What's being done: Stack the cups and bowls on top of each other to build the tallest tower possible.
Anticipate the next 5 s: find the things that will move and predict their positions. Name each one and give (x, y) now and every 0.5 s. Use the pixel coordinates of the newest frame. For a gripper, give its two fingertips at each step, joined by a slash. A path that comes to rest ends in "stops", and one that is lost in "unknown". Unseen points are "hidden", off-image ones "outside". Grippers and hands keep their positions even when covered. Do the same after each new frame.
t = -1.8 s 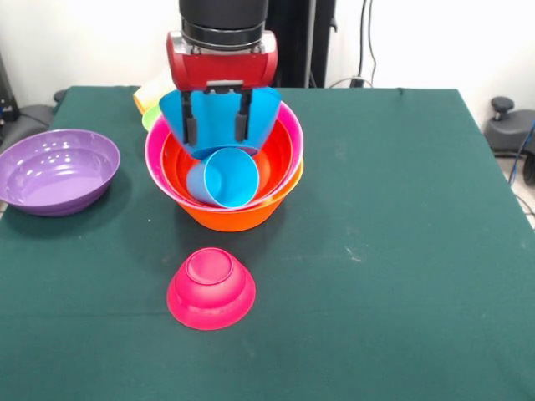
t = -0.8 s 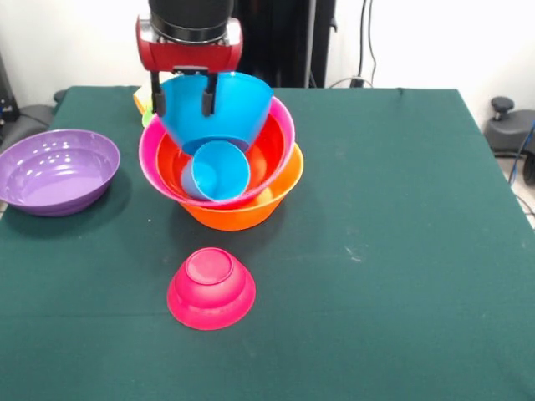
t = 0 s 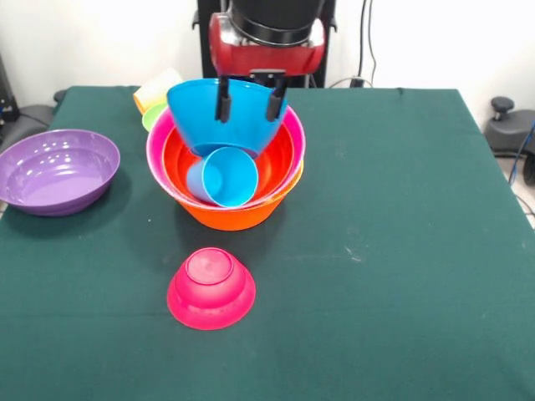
blue cup: (223, 177) (224, 177) (222, 176) (222, 176) (223, 177) (223, 177) (223, 176) (221, 172) (218, 168) (217, 173) (217, 168)
blue bowl: (227, 118) (228, 118) (222, 117) (223, 117) (224, 117) (224, 117) (221, 117) (222, 112) (220, 108) stops
gripper: (267, 120)/(232, 121) (287, 158)/(248, 160) (298, 197)/(262, 201) (301, 215)/(267, 218) (291, 184)/(258, 187) (280, 121)/(247, 122) (272, 161)/(240, 163) (269, 179)/(239, 182) (262, 183)/(236, 185) (249, 184)/(249, 184) (247, 176)/(247, 176)

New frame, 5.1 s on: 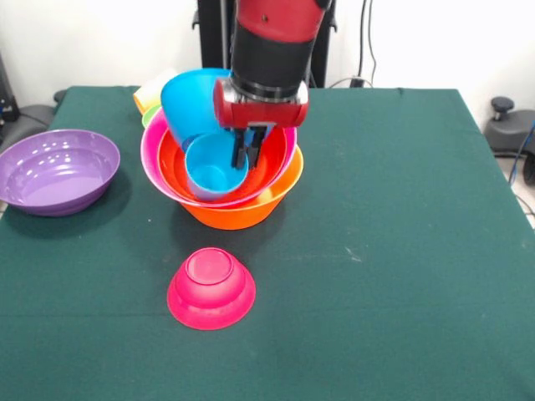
blue cup: (217, 166) (214, 157) (225, 171) (229, 177) stops
blue bowl: (218, 110) (214, 113) (217, 124) (218, 127) stops
gripper: (248, 172)/(248, 172) (257, 120)/(230, 118) (259, 111)/(224, 108) (260, 111)/(224, 108) (269, 106)/(232, 104) (302, 107)/(262, 110) (302, 113)/(259, 120) (341, 124)/(297, 134) (339, 125)/(294, 134) (287, 120)/(240, 125) (158, 108)/(110, 111)

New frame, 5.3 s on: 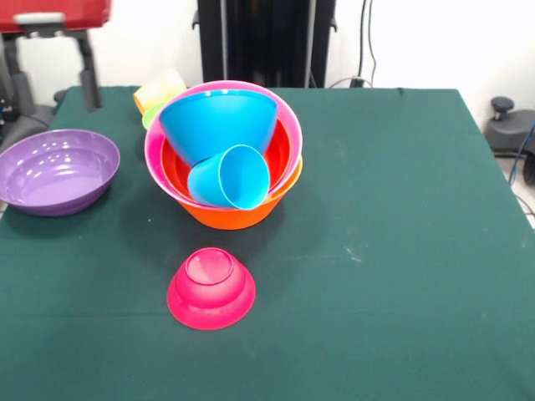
gripper: (84, 111)/(36, 113) (86, 152)/(41, 158) (95, 161)/(54, 168) (94, 153)/(57, 159) (115, 149)/(79, 156) (137, 168)/(104, 176) (148, 181)/(117, 190) (138, 170)/(107, 177) (118, 154)/(86, 160) (134, 160)/(103, 167) (147, 177)/(117, 186)

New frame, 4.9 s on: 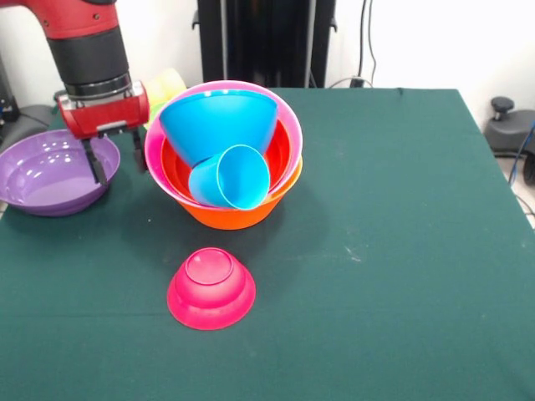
purple bowl: (55, 172) (55, 172) (55, 172) (55, 172) (55, 172) (55, 172) (55, 172) (55, 172) (60, 168) (70, 159) (66, 161)
gripper: (144, 173)/(114, 181) (149, 191)/(119, 199) (139, 186)/(108, 194) (97, 142)/(64, 147) (70, 124)/(35, 128) (35, 84)/(1, 85) (63, 107)/(31, 109) (115, 134)/(87, 140) (140, 166)/(113, 173) (143, 178)/(117, 185) (140, 179)/(118, 185)

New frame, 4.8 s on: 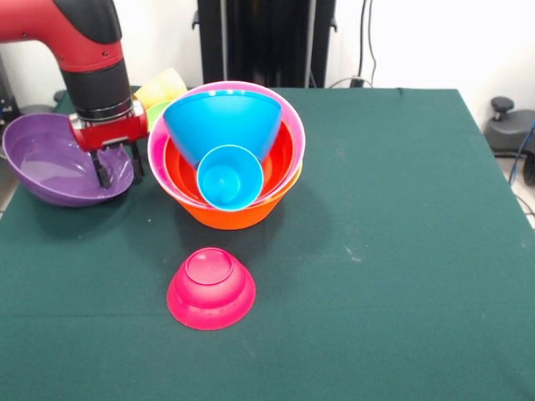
purple bowl: (68, 160) (56, 160) (18, 150) (2, 88) (0, 40) (20, 16) (79, 17) (135, 32) (153, 48) (158, 59) (159, 52)
gripper: (142, 178)/(118, 185) (134, 178)/(116, 183) (86, 145)/(86, 145) (37, 70)/(37, 70) (36, 11)/(36, 11) outside outside outside (233, 9)/(233, 9) (236, 29)/(236, 29) (232, 25)/(232, 25)

